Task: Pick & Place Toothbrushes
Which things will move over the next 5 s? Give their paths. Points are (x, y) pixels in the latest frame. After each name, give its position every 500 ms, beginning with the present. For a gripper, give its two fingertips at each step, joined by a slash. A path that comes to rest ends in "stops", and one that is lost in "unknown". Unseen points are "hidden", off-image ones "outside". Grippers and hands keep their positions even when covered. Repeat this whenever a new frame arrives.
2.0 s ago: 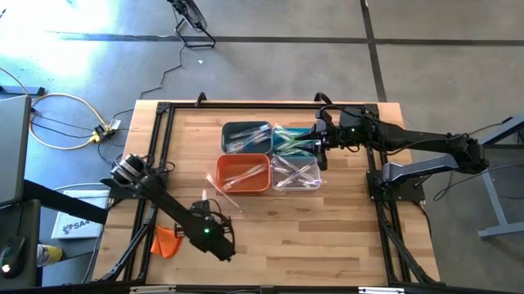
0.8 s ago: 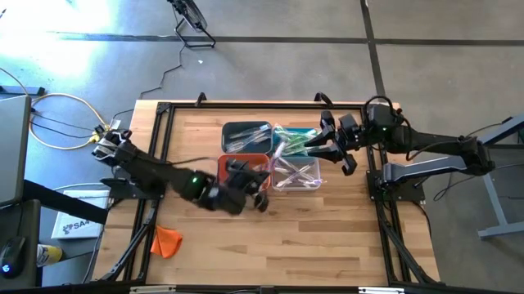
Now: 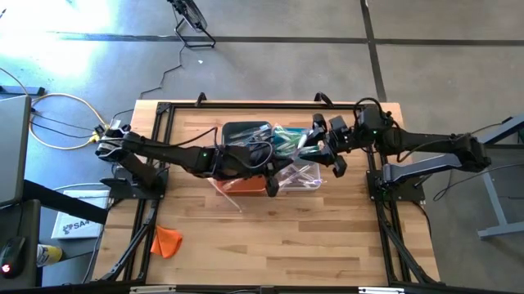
wrapped green toothbrush: (292, 157) (293, 156) (295, 154) (307, 148) (302, 149) stops
robot's left gripper: (292, 160)/(292, 161) (291, 162)/(291, 162) (291, 161)/(291, 163) (278, 154)/(281, 163) (272, 152)/(276, 160) (269, 154)/(273, 162) (269, 154)/(273, 162) (258, 165)/(261, 172) (231, 173)/(235, 179) (211, 177)/(211, 178) (207, 182)/(207, 182)
robot's right gripper: (300, 156)/(296, 146) (297, 150)/(294, 143) (296, 147)/(295, 145) (310, 141)/(309, 139) (296, 156)/(296, 154) (289, 166)/(289, 164) (289, 171)/(288, 160) (301, 157)/(299, 144) (327, 145)/(326, 140) (327, 145)/(327, 145) (326, 146)/(326, 146)

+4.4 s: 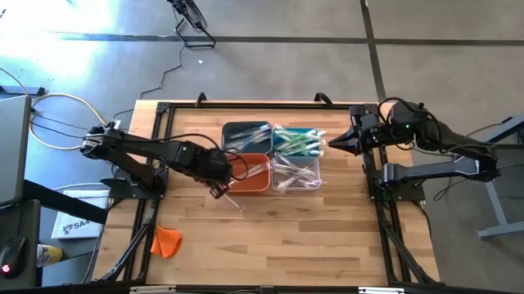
wrapped orange toothbrush: (224, 193) (224, 193) (224, 193) (224, 193) (232, 212) (235, 220) stops
robot's left gripper: (215, 175)/(215, 175) (212, 184)/(212, 184) (210, 175)/(210, 175) (211, 174)/(211, 174) (217, 201)/(217, 201) (220, 222)/(220, 222) (231, 212)/(231, 212) (234, 205)/(236, 213) (236, 209)/(237, 217) (233, 217)/(235, 224) (232, 217)/(234, 224)

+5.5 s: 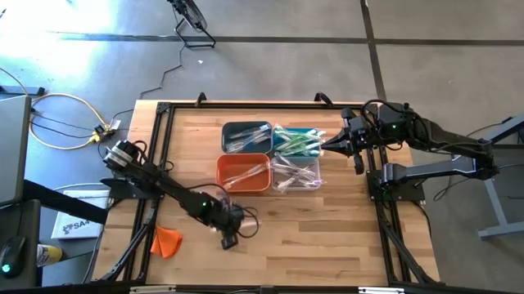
wrapped orange toothbrush: (235, 224) (239, 215) (241, 187) (245, 176) stops
robot's left gripper: (236, 228)/(236, 229) (239, 217)/(239, 218) (239, 181)/(239, 182) (244, 175)/(244, 176) (245, 176)/(246, 178) (246, 170)/(250, 179) (258, 161)/(260, 168) (250, 162)/(252, 167) (254, 164)/(256, 169) (252, 168)/(253, 174) (226, 167)/(225, 173)
robot's right gripper: (321, 147)/(321, 147) (321, 147)/(321, 147) (321, 147)/(321, 147) (321, 149)/(321, 149) (321, 149)/(321, 148) (321, 149)/(321, 148) (321, 149)/(321, 148) (321, 147)/(321, 146) (320, 145)/(320, 145) (323, 144)/(323, 144) (348, 138)/(348, 138)

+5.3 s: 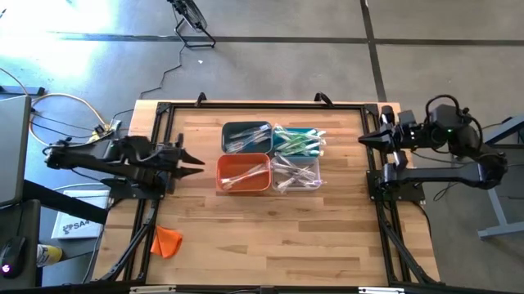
robot's left gripper: (206, 164)/(205, 170) (191, 162)/(191, 167) (195, 168)/(194, 174) (206, 175)/(205, 180) stops
robot's right gripper: (355, 140)/(355, 140) (372, 141)/(372, 141) (395, 143)/(395, 143) (403, 143)/(403, 143) (411, 142)/(411, 142) (405, 130)/(405, 130) (365, 138)/(365, 138) (338, 146)/(339, 146) (332, 152)/(332, 152) stops

